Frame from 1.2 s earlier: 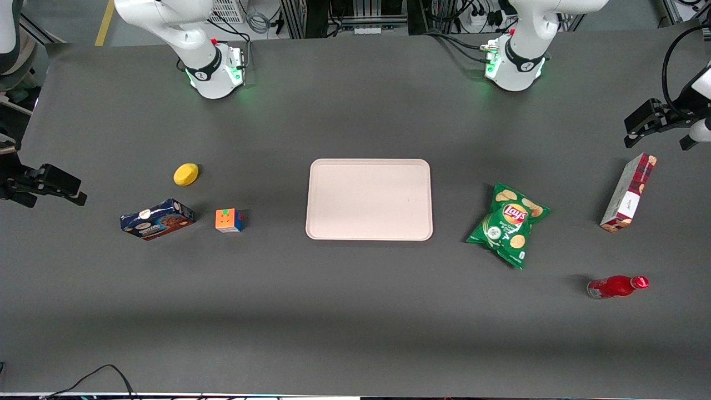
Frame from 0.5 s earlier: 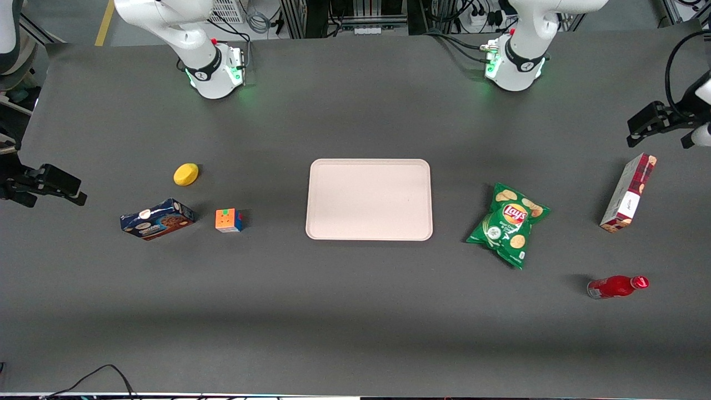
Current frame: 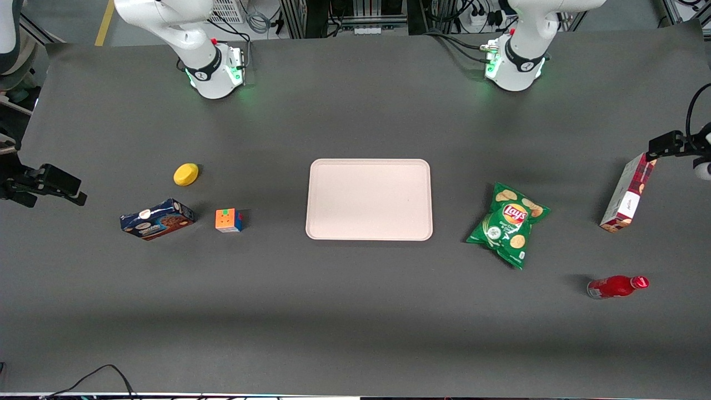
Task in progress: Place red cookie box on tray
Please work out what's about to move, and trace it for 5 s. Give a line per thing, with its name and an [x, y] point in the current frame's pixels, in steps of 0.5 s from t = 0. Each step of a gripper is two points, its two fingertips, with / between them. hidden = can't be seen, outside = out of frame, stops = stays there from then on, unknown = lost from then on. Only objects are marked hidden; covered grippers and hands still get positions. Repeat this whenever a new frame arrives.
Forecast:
red cookie box: [629, 193] [629, 193] [629, 193] [629, 193] [627, 192] [624, 198] [610, 206] [520, 188] [450, 189] [424, 198] [416, 198]
gripper: [648, 157]/[692, 163] [639, 172]/[675, 184] [625, 184]/[657, 199] [613, 186]/[641, 200] [620, 192]/[628, 196] [617, 195]/[623, 198] [609, 212]/[617, 215] [517, 194]/[526, 195] [430, 188]/[438, 188] [418, 205]/[425, 205] [411, 200]/[418, 200]

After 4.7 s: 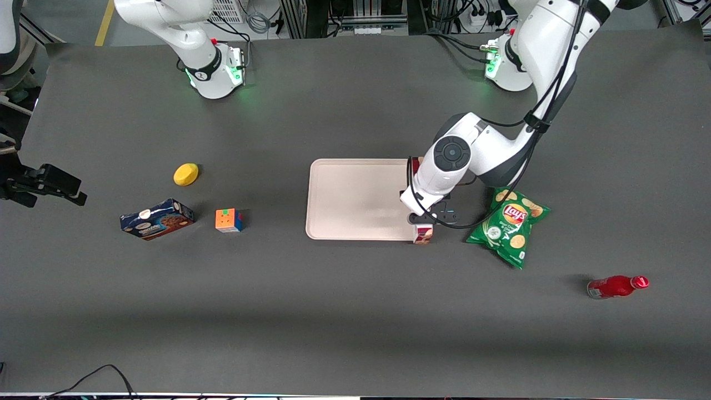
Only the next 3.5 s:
gripper: [416, 204]/[423, 204] [410, 199]/[416, 199] [403, 198]/[422, 198] [408, 204]/[439, 203] [480, 225]/[521, 227] [594, 184]/[645, 182] [657, 157]/outside [649, 153]/[704, 151]

